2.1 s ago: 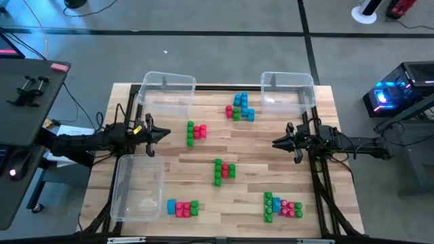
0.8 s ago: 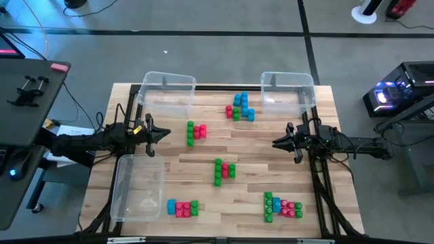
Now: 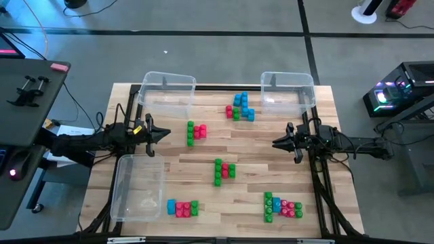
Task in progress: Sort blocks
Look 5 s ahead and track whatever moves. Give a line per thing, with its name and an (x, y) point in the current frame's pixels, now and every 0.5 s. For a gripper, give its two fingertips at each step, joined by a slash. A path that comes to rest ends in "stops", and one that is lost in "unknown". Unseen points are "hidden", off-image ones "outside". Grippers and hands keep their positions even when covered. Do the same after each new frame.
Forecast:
long green block: (191, 134) (191, 134) (191, 134) (191, 134) (191, 134) (191, 134) (191, 134) (191, 134) (192, 132) (187, 118) (181, 101)
robot's left gripper: (171, 132)/(171, 132) (171, 132)/(171, 132) (171, 131)/(171, 131) (143, 99)/(143, 99) (186, 119)/(187, 121) (197, 142)/(203, 144) (185, 137)/(193, 138) (187, 142)/(195, 143) (187, 142)/(193, 144) (181, 146)/(184, 148) (183, 102)/(186, 104)
robot's right gripper: (272, 143)/(272, 143) (272, 143)/(272, 143) (272, 143)/(272, 143) (272, 143)/(272, 143) (272, 143)/(272, 143) (272, 143)/(272, 143) (272, 142)/(272, 142) (272, 142)/(272, 142) (272, 142)/(272, 142) (272, 141)/(272, 141) (284, 111)/(284, 111)

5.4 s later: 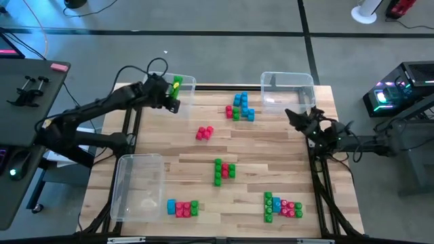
long green block: (176, 87) (184, 102) (183, 105) stops
long green block: (269, 207) (269, 207) (269, 207) (269, 207) (269, 207) (268, 207) (259, 194) (241, 161) (223, 129) (218, 123) (218, 123)
robot's left gripper: (170, 100)/(175, 102) (182, 88)/(188, 92) (198, 105)/(201, 113) (195, 102)/(198, 111) (196, 104)/(198, 113) (197, 109)/(199, 117) (178, 85)/(177, 96) (194, 105)/(193, 116) (208, 115)/(204, 127) (215, 117)/(213, 128) (216, 121)/(212, 132)
robot's right gripper: (285, 109)/(285, 109) (273, 111)/(272, 107) (260, 178)/(262, 173) (270, 198)/(278, 197) (266, 194)/(274, 194) (265, 197)/(270, 197) (258, 183)/(258, 183) (232, 117)/(232, 117) (219, 111)/(219, 111) (217, 111)/(217, 111) (216, 108)/(216, 107)

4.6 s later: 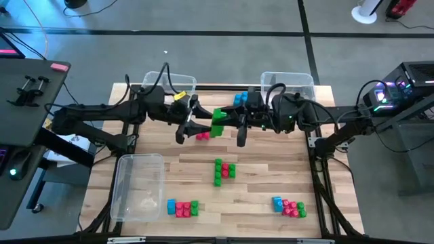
long green block: (218, 123) (218, 123) (215, 121) (212, 120) (209, 119) (208, 111) (178, 86) (165, 98) (163, 102) stops
robot's left gripper: (216, 119)/(213, 130) (214, 117)/(210, 128) (213, 119)/(209, 130) (215, 117)/(212, 129) (215, 117)/(213, 129) (214, 115)/(213, 120) (171, 82)/(174, 85) (165, 84)/(173, 90) (183, 101)/(184, 109) (185, 112)/(184, 119) (185, 115)/(183, 122)
robot's right gripper: (217, 110)/(217, 110) (216, 108)/(216, 108) (216, 107)/(216, 107) (217, 103)/(217, 103) (209, 104)/(209, 104) (210, 103)/(211, 100) (230, 97)/(236, 88) (232, 112)/(237, 103) (215, 144)/(220, 137) (215, 161)/(222, 159) (217, 164)/(224, 162)

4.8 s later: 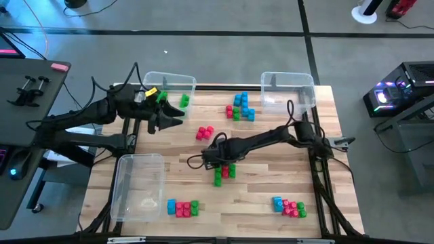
long green block: (218, 172) (222, 171) (224, 142) (220, 121) (213, 116) (207, 110) (205, 109) (201, 105) (172, 90) (168, 98) (169, 103)
robot's left gripper: (185, 115)/(183, 122) (185, 114)/(183, 122) (185, 102)/(182, 111) (212, 112)/(208, 124) (213, 110)/(208, 121) (212, 112)/(206, 123) (214, 111)/(213, 119) (210, 113)/(210, 117) (163, 93)/(167, 96) (162, 84)/(172, 91) (198, 110)/(200, 119)
robot's right gripper: (217, 163)/(224, 161) (221, 162)/(222, 162) (219, 127)/(219, 126) (217, 100)/(217, 100) (212, 99)/(212, 99) (204, 94)/(204, 94) (202, 93)/(202, 93) (210, 86)/(213, 82) (231, 96)/(235, 90) (234, 98)/(237, 92) (246, 140)/(251, 135)

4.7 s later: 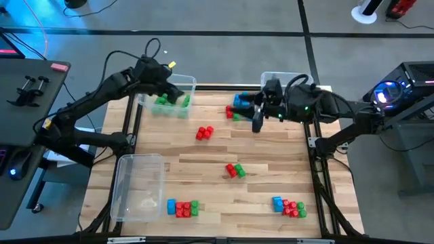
small green block: (239, 171) (239, 171) (239, 171) (239, 171) hidden hidden hidden hidden (223, 117) (216, 119) (216, 118)
robot's left gripper: (177, 88)/(185, 94) (205, 120)/(206, 130) (205, 121)/(205, 130) (205, 121)/(205, 131) (205, 120)/(205, 130) (205, 120)/(205, 130) (206, 110)/(204, 122) (216, 110)/(212, 123) (223, 112)/(219, 125) (223, 113)/(219, 126) (222, 115)/(220, 121)
robot's right gripper: (235, 105)/(238, 99) (252, 156)/(257, 151) (244, 169)/(248, 164) (243, 172)/(248, 167) (243, 172)/(247, 167) (243, 170)/(244, 169) (250, 157)/(250, 157) (226, 118)/(226, 118) (221, 119)/(221, 119) (215, 120)/(215, 120) (216, 120)/(216, 119)

